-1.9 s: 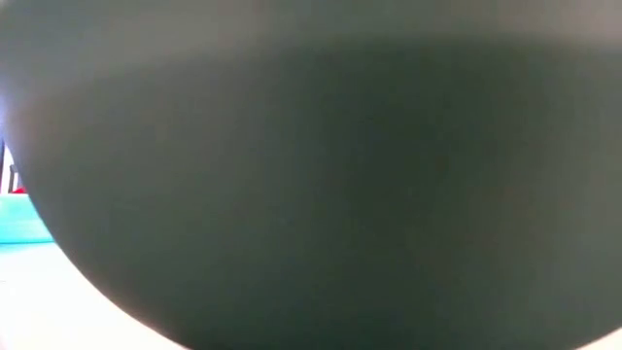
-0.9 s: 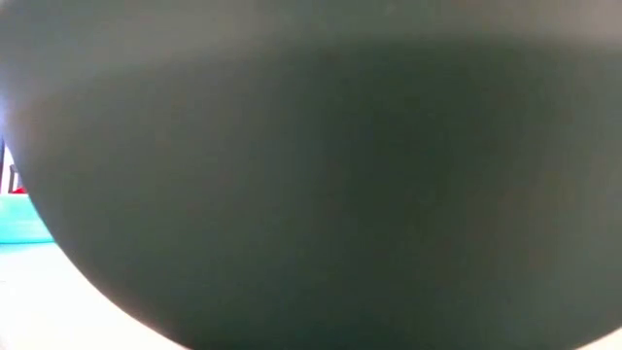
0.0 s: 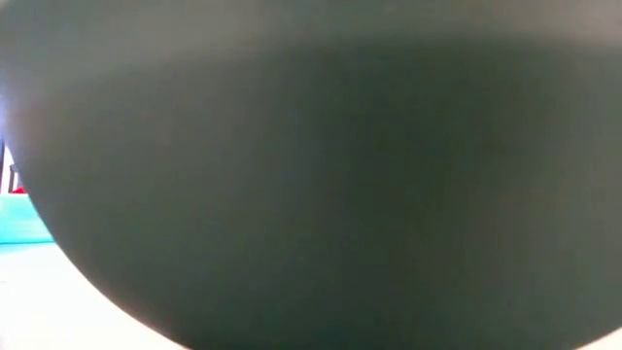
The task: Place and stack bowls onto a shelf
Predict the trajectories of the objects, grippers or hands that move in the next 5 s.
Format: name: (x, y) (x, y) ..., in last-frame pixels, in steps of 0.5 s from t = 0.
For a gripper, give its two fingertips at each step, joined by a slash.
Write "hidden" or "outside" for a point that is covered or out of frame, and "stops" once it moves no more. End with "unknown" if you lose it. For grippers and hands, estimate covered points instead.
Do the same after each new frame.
dark green bowl: (350, 141) (350, 141) (350, 141) (350, 141) (350, 141) (350, 141) (350, 141) (350, 141) (350, 141) (360, 137) (373, 132)

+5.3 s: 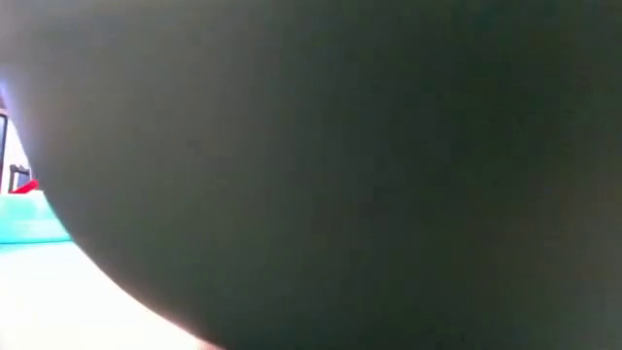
dark green bowl: (381, 128) (385, 74) (296, 107) (290, 59) (278, 34) (251, 21) (246, 17) (253, 26) (253, 39) (254, 64) (256, 89)
left gripper: outside (136, 20)/(199, 35) (142, 28)/(205, 48) (235, 25)/(239, 20) (233, 8)/(255, 5) (206, 12)/(225, 3) (207, 27)/(224, 15) (216, 35)/(232, 23) (222, 39)/(235, 30) (223, 61)/(237, 53) (225, 83)/(239, 76)
right gripper: outside outside (324, 102)/(337, 109) (315, 39)/(327, 39) (305, 9)/(319, 10) outside outside outside outside outside outside

